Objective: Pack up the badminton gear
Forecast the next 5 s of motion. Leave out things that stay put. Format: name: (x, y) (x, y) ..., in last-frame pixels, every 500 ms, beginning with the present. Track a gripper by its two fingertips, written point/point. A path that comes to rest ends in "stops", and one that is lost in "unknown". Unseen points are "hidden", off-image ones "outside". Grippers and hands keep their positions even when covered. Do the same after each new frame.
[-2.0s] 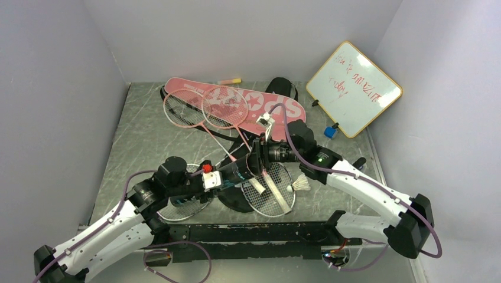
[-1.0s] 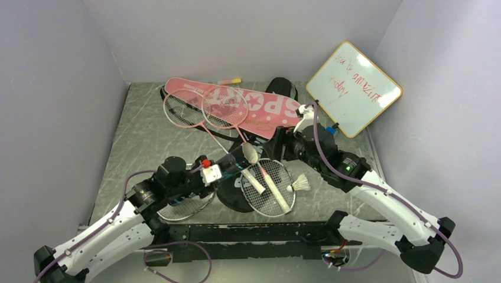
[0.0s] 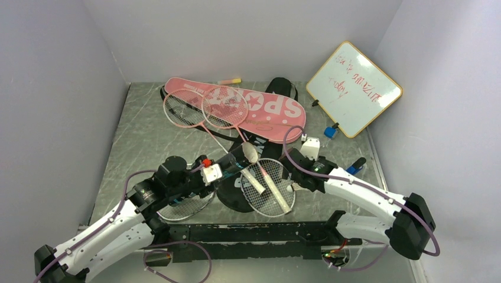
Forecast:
white feather shuttlecock: (299, 184) (299, 184) (298, 185) (300, 186) (288, 154) (267, 147) (252, 154) (249, 157) (249, 157) (249, 157) hidden
robot's right gripper: (290, 171)/(312, 175) (289, 174)/(308, 177) (292, 176)/(303, 179) (298, 181)/(298, 181) (293, 150)/(294, 150) (274, 139)/(274, 139) (251, 156)/(251, 156) (247, 159)/(255, 153) (253, 153)/(258, 150) (258, 148)/(270, 143) (239, 166)/(251, 160)

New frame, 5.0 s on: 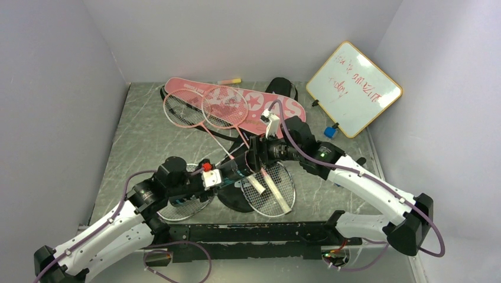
black shuttlecock tube: (214, 180) (213, 178) (203, 170) (203, 169) (204, 169) (204, 171) (206, 172) (209, 175) stops
clear plastic tube lid: hidden hidden hidden hidden hidden hidden hidden (263, 144) (259, 149) (253, 154) (251, 154)
robot's left gripper: (219, 172)/(223, 189) (218, 171)/(223, 187) (204, 159)/(214, 174) (205, 160)/(214, 174) (206, 160)/(215, 176) (207, 161)/(215, 176) (208, 162)/(216, 177) (215, 165)/(221, 182) (219, 168)/(224, 185) stops
robot's right gripper: (238, 166)/(251, 161) (251, 158)/(266, 151) (272, 152)/(292, 151) (300, 157)/(313, 159) (305, 158)/(313, 160) (305, 161)/(307, 162) (298, 147)/(298, 147) (271, 137)/(271, 137) (260, 153)/(260, 153) (254, 155)/(254, 155) (254, 154)/(254, 154)

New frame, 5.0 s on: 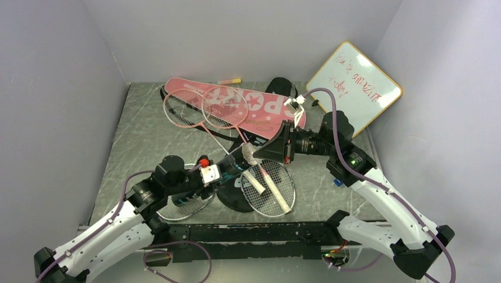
robot's right gripper: (254, 154)/(254, 154) (253, 154)/(253, 154) (254, 151)/(254, 150) (252, 153)/(252, 153) (252, 154)/(252, 154) (252, 152)/(252, 152) (252, 153)/(252, 153) (248, 159)/(249, 157) (245, 160)/(247, 156) (249, 151)/(250, 150) (251, 151)/(251, 151)

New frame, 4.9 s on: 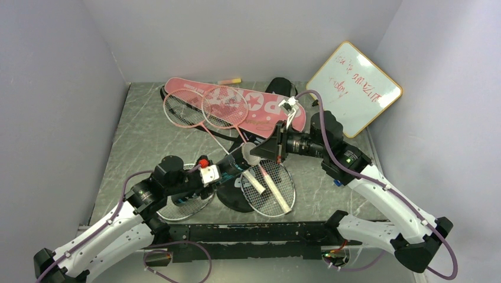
black shuttlecock tube: (211, 177) (210, 178) (209, 179) (207, 179) (206, 178) (205, 178) (206, 173) (207, 146) (215, 147) (227, 143) (282, 128)
clear plastic tube lid: (250, 153) (249, 155) (247, 156) (245, 156) (244, 155) (243, 155) (241, 145) (218, 90) (199, 83) (212, 78) (280, 71)
robot's left gripper: (219, 169)/(224, 185) (217, 171)/(222, 188) (215, 171)/(220, 188) (215, 173)/(220, 190) (212, 170)/(218, 186) (210, 171)/(217, 187) (210, 165)/(218, 181) (210, 140)/(224, 149) (223, 141)/(232, 143) (228, 139)/(239, 142) (201, 137)/(220, 139)
robot's right gripper: (251, 151)/(251, 151) (247, 152)/(247, 152) (247, 152)/(247, 152) (240, 159)/(240, 159) (240, 160)/(241, 160) (241, 154)/(241, 154) (248, 149)/(251, 147) (244, 159)/(258, 145) (223, 178)/(234, 163) (218, 175)/(228, 166) (276, 144)/(294, 143)

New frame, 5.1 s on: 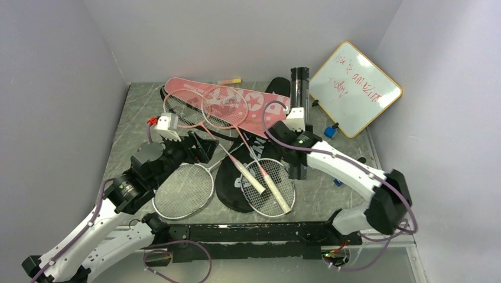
black shuttlecock tube: (298, 124) (310, 137) (319, 148) stops
clear plastic tube lid: (300, 69) (308, 90) (316, 107) (312, 108) stops
pink badminton racket: (214, 139) (214, 139) (214, 139) (214, 139) (214, 139) (215, 138) (215, 139) (207, 145) (229, 137) (238, 147) (238, 150)
blue whiteboard eraser: (330, 132) (330, 132) (334, 135) (339, 139) stops
robot's left gripper: (198, 138)/(218, 141) (194, 147)/(215, 146) (192, 153)/(213, 150) (193, 156)/(214, 153) (173, 157)/(194, 148) (149, 169)/(165, 153) (146, 173)/(159, 155) (145, 172)/(157, 155) (146, 171)/(159, 154) (148, 168)/(161, 152) (148, 166)/(162, 150)
robot's right gripper: (291, 145)/(308, 145) (305, 158)/(322, 154) (292, 152)/(314, 149) (236, 162)/(247, 156) (219, 158)/(225, 153) (218, 153)/(226, 147) (221, 146)/(224, 144) (215, 152)/(215, 152) (233, 140)/(233, 140) (250, 154)/(251, 153) (247, 155)/(251, 152)

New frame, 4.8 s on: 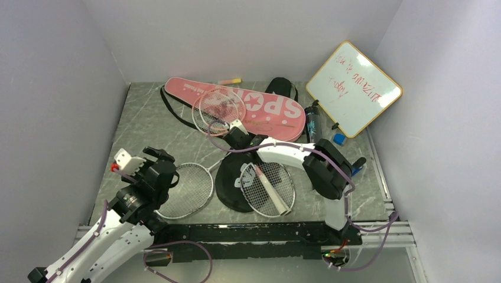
pink badminton racket: (238, 149) (238, 150) (238, 150) (242, 151) (277, 112) (296, 111) (299, 111) (297, 113) (285, 143) (284, 141) (297, 132)
pink badminton racket: (247, 149) (245, 149) (245, 149) (244, 150) (278, 111) (297, 110) (300, 111) (298, 113) (286, 143) (285, 141) (298, 132)
pink racket bag: (239, 109) (239, 109) (239, 109) (239, 109) (239, 109) (239, 109) (239, 109) (236, 108) (197, 111) (174, 128) (208, 123)
robot's left gripper: (148, 166)/(162, 150) (149, 165)/(163, 149) (150, 164)/(164, 148) (152, 163)/(166, 147) (182, 152)/(200, 143) (212, 132)/(226, 125) (221, 128)/(234, 118) (230, 119)/(230, 119) (197, 109)/(197, 109) (188, 127)/(188, 127) (226, 113)/(232, 102)
robot's right gripper: (248, 155)/(252, 152) (243, 156)/(252, 151) (242, 161)/(248, 157) (249, 157)/(249, 156) (280, 126)/(281, 126) (296, 130)/(297, 130) (296, 129)/(297, 129) (295, 130)/(296, 130) (284, 151)/(285, 151) (282, 149)/(283, 149) (294, 145)/(294, 145)

